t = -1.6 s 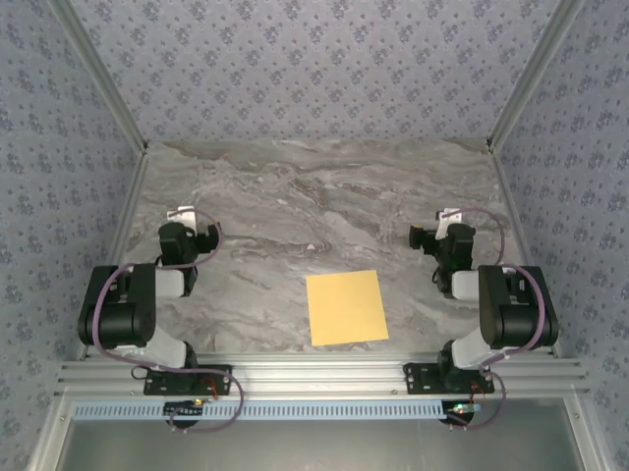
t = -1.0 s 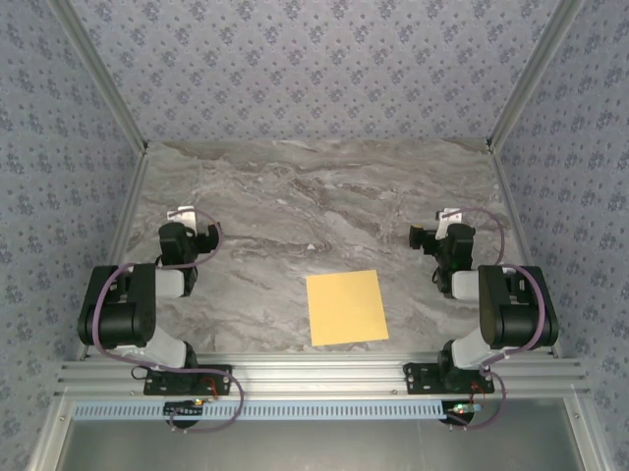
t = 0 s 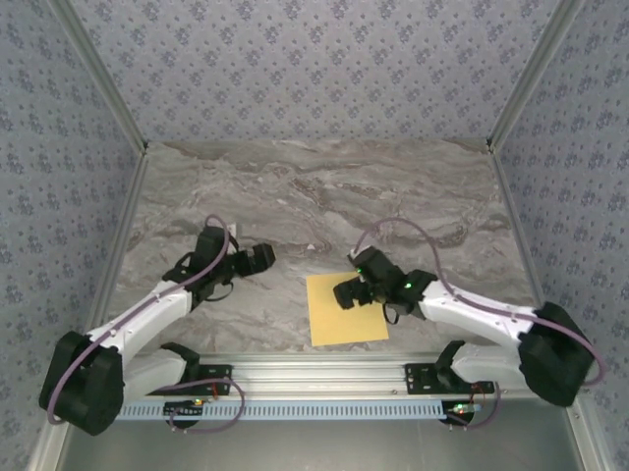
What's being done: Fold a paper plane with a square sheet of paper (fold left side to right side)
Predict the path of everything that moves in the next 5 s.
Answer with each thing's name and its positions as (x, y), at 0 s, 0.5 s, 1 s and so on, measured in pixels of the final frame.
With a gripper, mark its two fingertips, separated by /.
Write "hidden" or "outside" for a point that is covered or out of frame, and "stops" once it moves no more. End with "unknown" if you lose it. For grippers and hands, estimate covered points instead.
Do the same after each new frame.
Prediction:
yellow square paper: (346, 307) (343, 293) (339, 279) (338, 272) (338, 271) (337, 270) (334, 268) (330, 261) (335, 242) (333, 236) (325, 241)
robot's left gripper: (243, 261)/(270, 253) (254, 277)/(281, 268) (248, 275)/(276, 266) (263, 271)/(288, 261) (307, 268)/(328, 260) (305, 273)/(327, 264) (306, 273)/(328, 264) (291, 254)/(310, 244) (276, 238)/(290, 233) (295, 228)/(305, 233) (307, 231)/(307, 231)
robot's right gripper: (341, 290)/(373, 276) (331, 307)/(362, 292) (314, 271)/(345, 261) (313, 251)/(343, 245) (351, 263)/(383, 260) (349, 266)/(381, 262) (336, 272)/(361, 268) (335, 267)/(342, 266) (340, 244)/(344, 243) (339, 247)/(341, 244) (338, 249)/(342, 244)

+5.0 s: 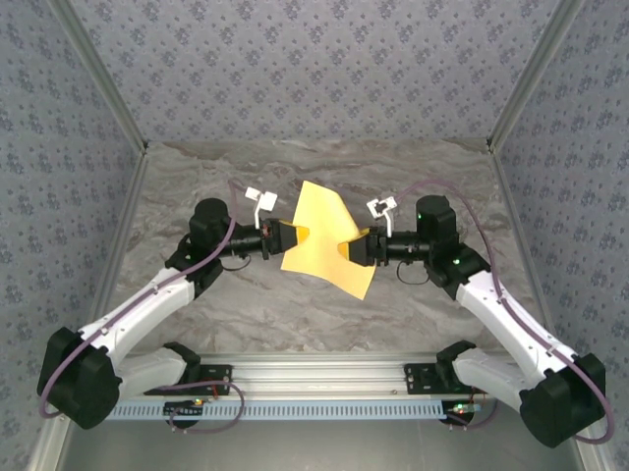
yellow square paper: (325, 241) (322, 253) (318, 264) (319, 268) (324, 267) (328, 266) stops
robot's left gripper: (307, 231)/(307, 231) (306, 253)/(306, 253) (295, 263)/(295, 263) (292, 263)/(299, 261) (316, 256)/(329, 252) (321, 259)/(332, 256) (324, 258)/(330, 256) (311, 259)/(324, 256) (310, 265)/(324, 261) (315, 266)/(327, 263) (315, 266)/(328, 263)
robot's right gripper: (338, 249)/(342, 244) (359, 246)/(381, 243) (351, 263)/(354, 263) (339, 270)/(341, 270) (337, 269)/(340, 269) (340, 248)/(349, 251) (331, 252)/(338, 255) (338, 255)/(339, 256) (340, 261)/(342, 261) (344, 251)/(358, 253) (363, 256)/(380, 259)

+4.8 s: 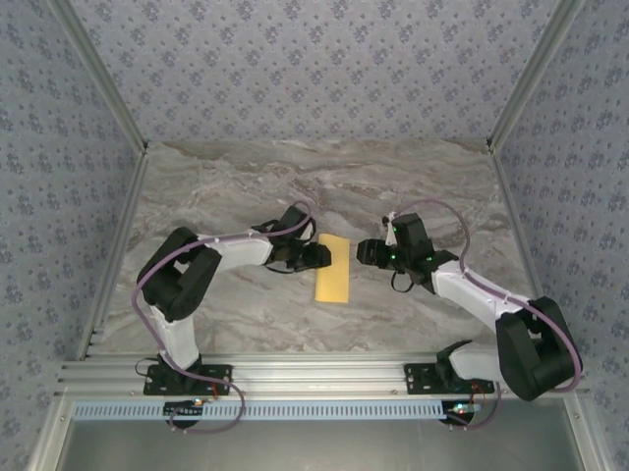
robot's left gripper: (315, 266)/(328, 263) (315, 266)/(328, 263) (315, 266)/(328, 263) (315, 266)/(328, 264) (315, 266)/(328, 264) (315, 266)/(328, 264) (313, 254)/(325, 253) (328, 264)/(335, 262) (319, 270)/(325, 269) (311, 262)/(316, 261) (326, 268)/(331, 267)
robot's right gripper: (359, 251)/(376, 253) (363, 257)/(380, 259) (361, 258)/(378, 260) (350, 263)/(353, 264) (339, 263)/(341, 264) stops

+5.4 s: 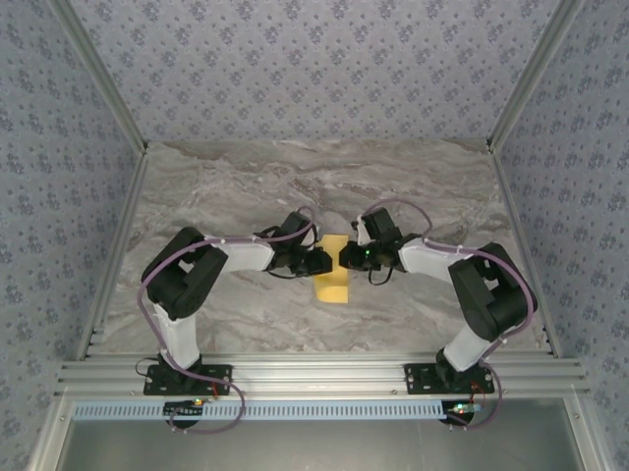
robot's left gripper: (326, 271)/(331, 270) (326, 271)/(330, 270) (319, 281)/(323, 281) (326, 292)/(330, 292) (329, 301)/(334, 301) (328, 313)/(333, 314) (326, 281)/(331, 280) (329, 285)/(334, 284) (329, 284)/(334, 284) (328, 284)/(333, 283) (328, 272)/(334, 272)
robot's right gripper: (340, 262)/(341, 262) (332, 254)/(333, 254) (330, 254)/(331, 255) (330, 256)/(331, 256) (330, 256)/(331, 257) (330, 256)/(331, 257) (332, 256)/(333, 257) (331, 255)/(333, 255) (347, 250)/(349, 250) (350, 292)/(352, 292) (353, 292)/(355, 292)

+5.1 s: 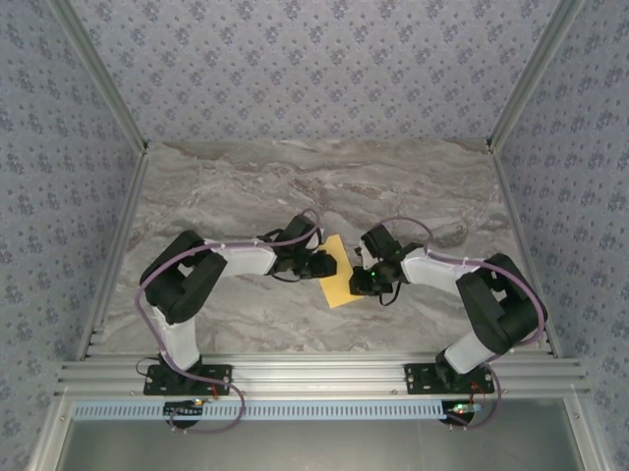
robot's left gripper: (329, 273)/(335, 272) (322, 266)/(327, 265) (307, 243)/(312, 241) (286, 235)/(295, 232) (264, 254)/(276, 249) (261, 255)/(274, 251) (268, 257)/(278, 253) (313, 265)/(320, 264) (317, 271)/(323, 270) stops
robot's right gripper: (353, 292)/(355, 292) (353, 292)/(356, 292) (353, 292)/(355, 292) (345, 281)/(361, 281) (338, 286)/(370, 281) (327, 296)/(359, 289) (315, 297)/(346, 292) (345, 273)/(371, 279) (349, 274)/(374, 282) (344, 281)/(365, 289) (337, 280)/(354, 288)

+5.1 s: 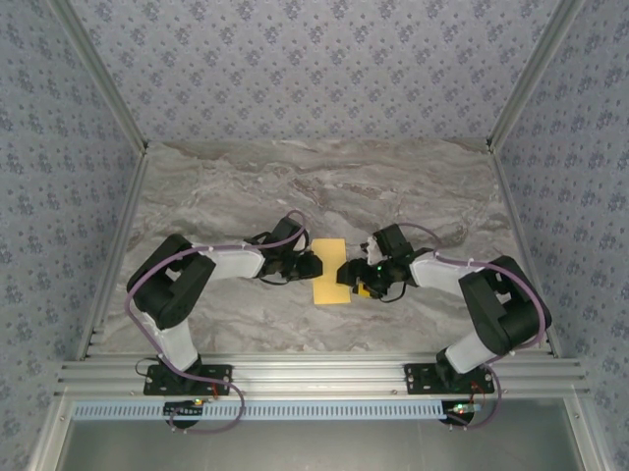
robot's left gripper: (316, 273)/(320, 272) (316, 273)/(320, 272) (316, 273)/(320, 272) (300, 266)/(314, 266) (310, 287)/(329, 298) (334, 285)/(354, 299) (331, 285)/(346, 295) (341, 290)/(341, 290) (337, 288)/(337, 288) (330, 283)/(330, 283) (317, 278)/(317, 278)
robot's right gripper: (336, 283)/(352, 291) (336, 283)/(350, 291) (329, 281)/(340, 288) (328, 268)/(339, 275) (325, 251)/(334, 258) (323, 249)/(333, 256) (323, 249)/(332, 256) (322, 251)/(332, 258) (320, 244)/(333, 253) (345, 228)/(360, 235) (349, 288)/(352, 289)

